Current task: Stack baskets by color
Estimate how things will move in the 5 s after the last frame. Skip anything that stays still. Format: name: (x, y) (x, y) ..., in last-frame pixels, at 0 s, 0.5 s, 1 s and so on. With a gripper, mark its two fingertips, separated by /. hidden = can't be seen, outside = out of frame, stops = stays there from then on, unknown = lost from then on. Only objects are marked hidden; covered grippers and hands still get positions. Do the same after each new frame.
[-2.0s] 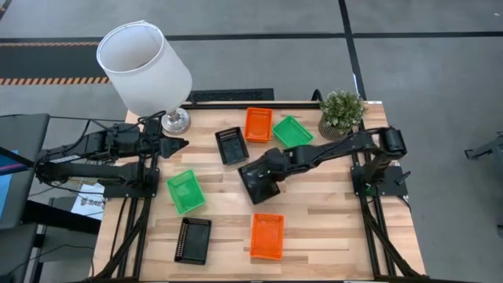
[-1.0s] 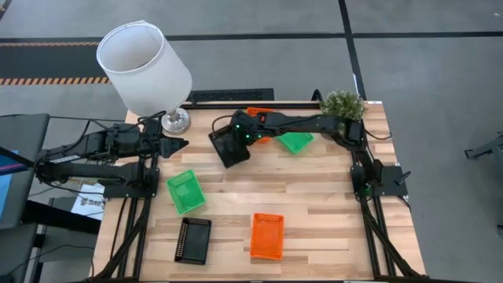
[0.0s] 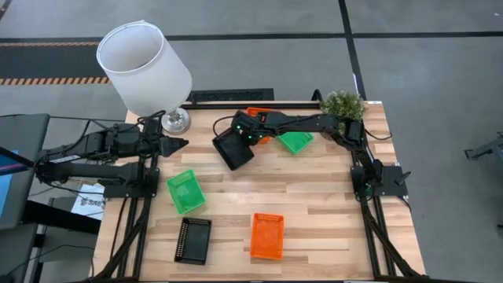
robot's right gripper: (240, 143)/(243, 142) (238, 143)/(244, 140) (253, 154)/(258, 150) (257, 169)/(261, 165) (255, 170)/(259, 167) (238, 162)/(242, 158) (229, 146)/(232, 142) (266, 158)/(272, 152) (283, 190)/(295, 182) (276, 224)/(289, 220) (273, 232)/(286, 230)

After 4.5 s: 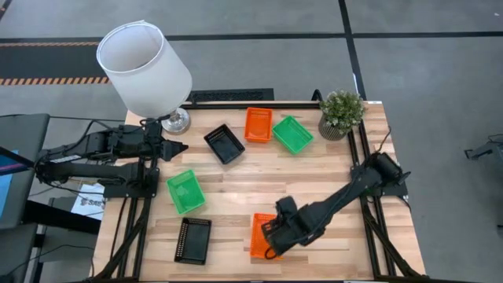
orange plastic basket: (267, 236) (267, 236) (267, 236) (267, 236) (267, 236) (267, 236) (266, 237) (265, 238) (257, 204) (259, 130) (262, 110)
robot's right gripper: (276, 224)/(289, 220) (273, 232)/(286, 230) (277, 234)/(290, 232) (277, 235)/(290, 233) (278, 235)/(283, 234) (276, 222)/(276, 222) (281, 237)/(290, 235) (278, 237)/(283, 236) (269, 201)/(269, 201) (272, 121)/(272, 121) (271, 109)/(272, 109)

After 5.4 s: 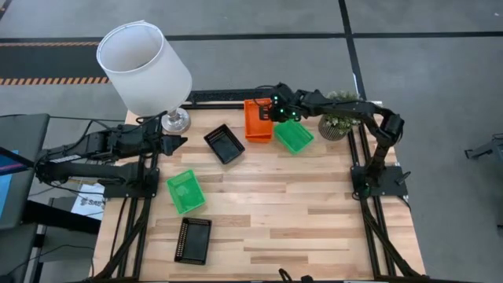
robot's left gripper: (182, 137)/(188, 139) (182, 137)/(188, 139) (183, 144)/(188, 146) (179, 161)/(187, 165) (182, 168)/(189, 175) (181, 172)/(189, 179) stops
robot's right gripper: (268, 117)/(269, 117) (266, 119)/(269, 119) (265, 119)/(271, 119) (268, 131)/(275, 130) (271, 185)/(279, 182) (278, 222)/(287, 218) (281, 228)/(289, 224) (279, 229)/(287, 225) stops

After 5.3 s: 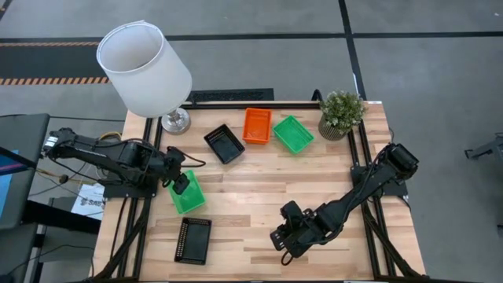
green plastic basket: (186, 192) (186, 192) (186, 192) (186, 192) (198, 184) (210, 182) (224, 188) (237, 194) (244, 193) (248, 193) (252, 191)
robot's left gripper: (181, 174)/(189, 182) (179, 176)/(188, 187) (172, 172)/(181, 184) (173, 179)/(179, 186) (182, 179)/(182, 179) (196, 176)/(196, 176) (205, 182)/(205, 182) (222, 182)/(222, 182) (228, 180)/(228, 180) (233, 182)/(233, 182) (236, 182)/(237, 187)
robot's right gripper: (276, 232)/(283, 227) (276, 232)/(283, 227) (275, 233)/(283, 227) (275, 234)/(282, 228) (271, 225)/(279, 220) (260, 197)/(267, 192) (253, 185)/(258, 179) (251, 187)/(259, 178) (257, 189)/(265, 179) (261, 188)/(263, 186) (263, 188)/(263, 187)

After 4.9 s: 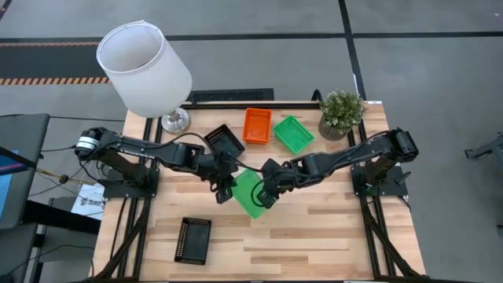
green plastic basket: (251, 193) (258, 184) (288, 131) (292, 130) (294, 126) (294, 125) (295, 130) stops
robot's left gripper: (236, 182)/(236, 184) (240, 165)/(243, 179) (227, 144)/(231, 160) (218, 144)/(223, 159) (217, 143)/(223, 158) (217, 142)/(223, 157) (217, 141)/(223, 156) (208, 150)/(215, 163) (186, 194)/(195, 206) (173, 217)/(183, 226) (172, 220)/(183, 226)
robot's right gripper: (263, 188)/(263, 188) (268, 176)/(268, 176) (296, 127)/(296, 127) (301, 126)/(301, 126) (303, 121)/(303, 121) (303, 121)/(304, 121) (303, 125)/(304, 125) (300, 121)/(305, 117) (290, 122)/(295, 117) (282, 151)/(286, 144) (281, 174)/(286, 165)

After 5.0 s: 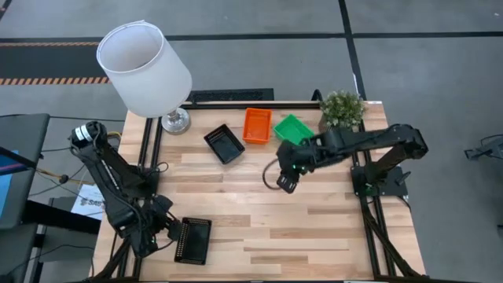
black plastic basket: (193, 241) (193, 241) (201, 233) (211, 220) (229, 194) (235, 187) (238, 183) (233, 153) (229, 138) (230, 142) (231, 145)
robot's left gripper: (172, 220)/(183, 226) (176, 225)/(185, 230) (184, 226)/(185, 226) (202, 204)/(202, 204) (218, 177)/(218, 177) (224, 169)/(224, 169) (222, 171)/(225, 173) (200, 164)/(206, 172) (192, 159)/(197, 167) stops
robot's right gripper: (281, 174)/(286, 165) (283, 187)/(289, 180) (277, 200)/(283, 193) (248, 206)/(254, 199) (240, 194)/(250, 186) (243, 189)/(249, 185) (249, 181)/(249, 181) (243, 140)/(243, 140) (235, 132)/(235, 132) (234, 133)/(234, 133) (234, 140)/(236, 138)

